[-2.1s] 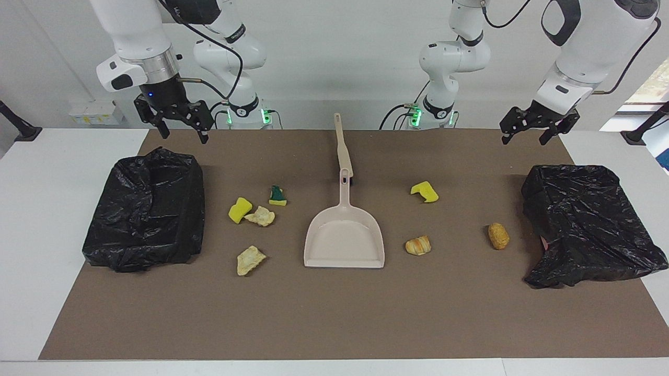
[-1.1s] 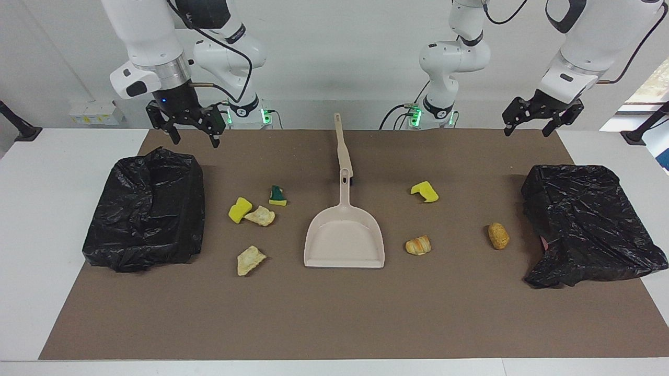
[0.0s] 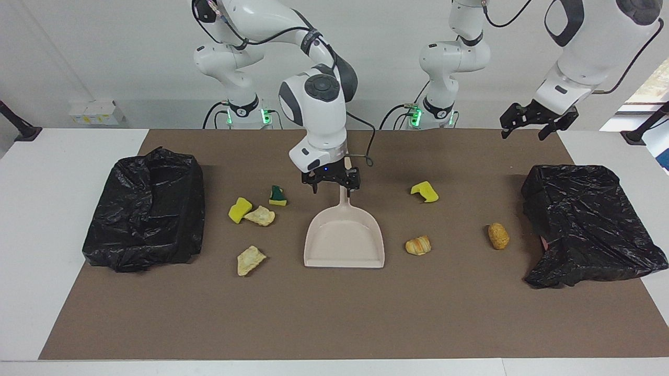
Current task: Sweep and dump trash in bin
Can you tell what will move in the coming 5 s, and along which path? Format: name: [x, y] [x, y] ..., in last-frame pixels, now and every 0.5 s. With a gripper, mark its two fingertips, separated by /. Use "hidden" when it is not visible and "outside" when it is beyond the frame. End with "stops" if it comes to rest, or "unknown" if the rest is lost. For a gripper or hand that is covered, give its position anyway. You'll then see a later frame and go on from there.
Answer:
beige hand brush: [343, 150] hidden hidden hidden [343, 150] [343, 150] [343, 150] [343, 150] [347, 150] [375, 152] [419, 156]
robot's left gripper: [506, 136]/[540, 137] [468, 152]/[498, 159] [451, 151]/[477, 163] [424, 143]/[447, 158] [382, 135]/[405, 147] [343, 125]/[367, 130] [331, 129]/[354, 131] [332, 134]/[346, 135] [334, 129]/[341, 129] [360, 127]/[367, 126] [401, 136]/[407, 133]
robot's right gripper: [316, 192]/[347, 195] [334, 191]/[361, 194] [336, 196]/[352, 197] [335, 201]/[345, 201] [310, 211]/[319, 205] [289, 218]/[293, 210] [286, 223]/[288, 214] [298, 228]/[299, 219] [300, 228]/[301, 219] [311, 226]/[311, 217] [311, 226]/[311, 217]

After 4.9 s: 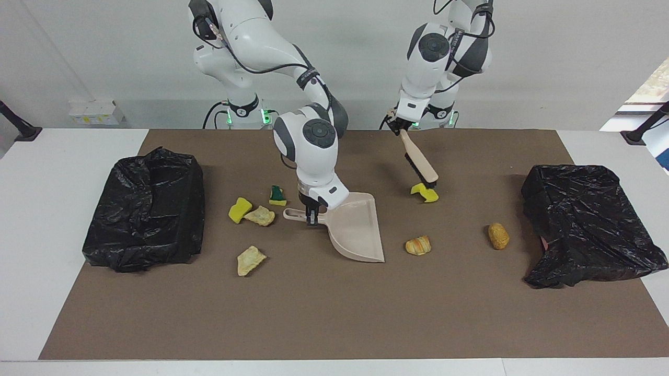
beige hand brush: [417, 156] [430, 160] [433, 173] [402, 190] [393, 198] [429, 200] [491, 204] [506, 212] [492, 218] [448, 219] [380, 205]
notched yellow sponge piece: [424, 191] [424, 191] [420, 196] [392, 206] [361, 212] [361, 212] [361, 212] [361, 212] [361, 212] [360, 212] [351, 211]
striped bread piece: [418, 245] [418, 245] [418, 245] [418, 245] [418, 245] [418, 245] [418, 245] [418, 245] [418, 245] [408, 245] [352, 241]
brown oval nugget: [499, 236] [499, 236] [499, 236] [499, 236] [499, 236] [499, 236] [499, 236] [497, 236] [482, 238] [436, 238] [361, 223]
robot's left gripper: [395, 134]/[402, 131] [419, 142]/[425, 138] [410, 157]/[415, 154] [381, 172]/[388, 170] [372, 169]/[379, 169] [424, 174]/[431, 173] [476, 179]/[484, 177] [489, 188]/[497, 185] [460, 196]/[468, 195] [411, 191]/[419, 191] [375, 177]/[383, 179]

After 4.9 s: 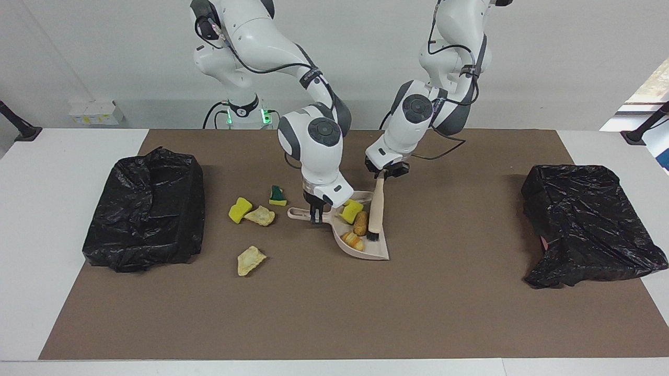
beige dustpan: [352, 223] [352, 223] [326, 223] [243, 218] [155, 195] [125, 187] [120, 187] [99, 177] [93, 172] [97, 162] [112, 169]
beige hand brush: [376, 204] [400, 209] [408, 200] [388, 168] [364, 161] stops
notched yellow sponge piece: [351, 211] [351, 211] [327, 210] [247, 204] [159, 181] [131, 172] [134, 178] [119, 169] [116, 164] [132, 202] [127, 204]
striped bread piece: [352, 241] [352, 241] [326, 241] [240, 239] [147, 213] [121, 204] [147, 214] [152, 218] [152, 228] [146, 235] [146, 235]
brown oval nugget: [361, 223] [361, 223] [337, 223] [257, 217] [167, 193] [141, 185] [161, 195] [168, 195] stops
robot's left gripper: [376, 177]/[384, 179] [398, 182]/[406, 183] [411, 164]/[419, 164] [383, 144]/[390, 144] [351, 141]/[357, 141] [344, 142]/[362, 141] [352, 140]/[378, 139] [398, 149]/[427, 150] [458, 164]/[490, 162] [490, 158]/[520, 154] [506, 153]/[536, 149]
robot's right gripper: [315, 225]/[315, 216] [313, 226]/[313, 217] [276, 231]/[276, 222] [192, 224]/[195, 214] [93, 197]/[98, 188] [65, 182]/[68, 173] [67, 181]/[69, 171] [46, 166]/[47, 155] [41, 142]/[44, 130] [47, 129]/[54, 120] [94, 148]/[103, 140]

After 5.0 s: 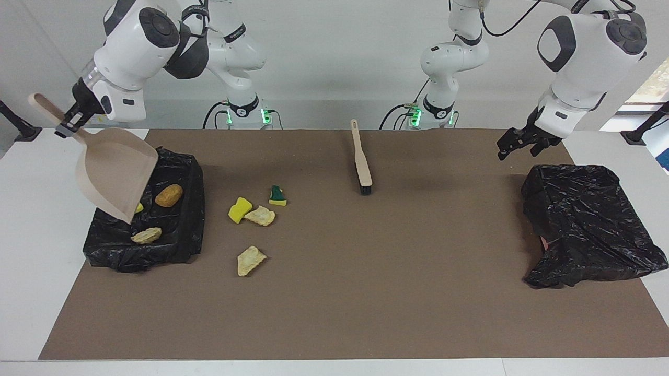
beige dustpan: [111, 168] [167, 190] [284, 228] [329, 242] [372, 256] stops
robot's left gripper: [506, 153]/[536, 149] [505, 140]/[537, 138] [504, 140]/[537, 141] [496, 143]/[529, 145] [496, 143]/[529, 145] [491, 155]/[523, 158] [460, 186]/[492, 191] [418, 207]/[448, 214] [364, 203]/[393, 206] [358, 207]/[372, 209] [382, 215]/[392, 217]
robot's right gripper: [92, 147]/[101, 140] [201, 169]/[212, 164] [287, 193]/[298, 191] [346, 212]/[356, 211] [360, 214]/[370, 214] [361, 212]/[376, 212] [353, 182]/[379, 182] [353, 149]/[376, 149] [347, 136]/[366, 135] [351, 136]/[358, 136] [345, 132]/[352, 132]

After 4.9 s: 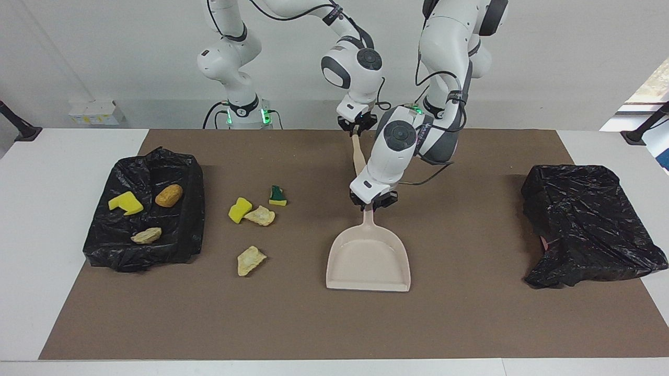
beige dustpan: [368, 255] [393, 262] [366, 228] [349, 208] [345, 206] [342, 205] [342, 206] [348, 211] [352, 214] stops
beige hand brush: [360, 159] [308, 156] [254, 173] [232, 185] [266, 188] [306, 184] [315, 185] [264, 214] [246, 225] [228, 262] [290, 240]
yellow sponge piece: [239, 210] [239, 210] [239, 210] [245, 209] [277, 208] [320, 206] [335, 210] [343, 215] [347, 217] stops
green and yellow sponge piece: [277, 195] [277, 195] [277, 195] [277, 195] [290, 195] [321, 192] [337, 192] [344, 198] [348, 201] stops
pale bread chunk: [260, 216] [260, 216] [260, 216] [262, 216] [289, 214] [333, 212] [351, 210] [360, 215] [365, 218] stops
pale bread wedge: [250, 260] [250, 260] [250, 260] [250, 260] [250, 260] [250, 260] [250, 260] [250, 260] [250, 260] [251, 260] [303, 234]
robot's left gripper: [375, 214]/[385, 215] [411, 214]/[420, 219] [412, 206]/[417, 214] [388, 186]/[391, 194] [378, 179]/[383, 186] [378, 181]/[383, 188] [378, 182]/[382, 189] [385, 186]/[390, 193] [391, 189]/[396, 196] stops
robot's right gripper: [349, 134]/[356, 134] [308, 127]/[315, 129] [262, 146]/[269, 150] [235, 153]/[243, 156] [261, 156]/[269, 157] [303, 149]/[311, 148] [307, 153]/[315, 152] [254, 179]/[262, 178] [218, 216]/[227, 215] [243, 214]/[251, 213] [305, 189]/[312, 187]

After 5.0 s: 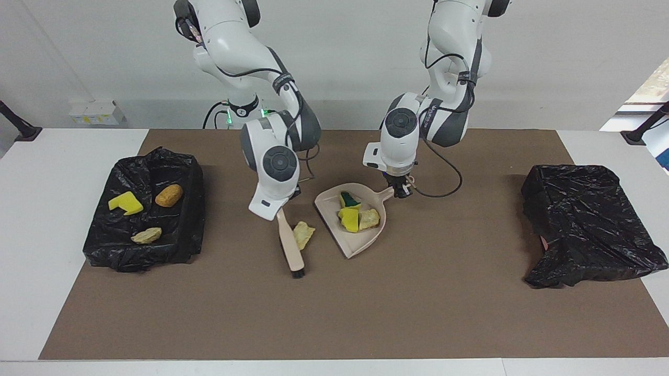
beige dustpan: [354, 216] [355, 212] [382, 217] [431, 217] [459, 207] [533, 186] [589, 188] [627, 194] [643, 196] [646, 193] [647, 189]
beige hand brush: [290, 240] [326, 212] [321, 192] [341, 168] [343, 157] stops
yellow sponge piece: [349, 219] [351, 214] [377, 220] [424, 218] [451, 208] [525, 186] [580, 188] [607, 197] [600, 212] [596, 217] [596, 217]
green and yellow sponge piece: [350, 202] [355, 196] [382, 201] [432, 200] [461, 191] [532, 171] [585, 171] [616, 179] [629, 183] [632, 182] [633, 178]
pale bread chunk: [367, 219] [369, 216] [395, 224] [442, 227] [469, 218] [542, 197] [602, 195] [632, 202] [598, 235] [586, 247] [586, 247]
pale bread wedge: [302, 235] [338, 204] [363, 208] [411, 203] [439, 191] [510, 170] [561, 174] [576, 193] [582, 199] stops
robot's left gripper: [393, 186]/[398, 193] [397, 188]/[401, 196] [429, 200]/[434, 208] [481, 204]/[485, 213] [546, 190]/[550, 199] [596, 175]/[601, 184] [654, 164]/[661, 173] outside outside outside outside
robot's right gripper: [304, 190]/[312, 187] [314, 172]/[322, 171] [318, 156]/[326, 156] [336, 136]/[343, 136] [338, 127]/[345, 128] [334, 131]/[340, 131] [331, 133]/[345, 134] [309, 154]/[337, 156] [229, 160]/[261, 165] [181, 129]/[216, 137] [178, 127]/[214, 135]

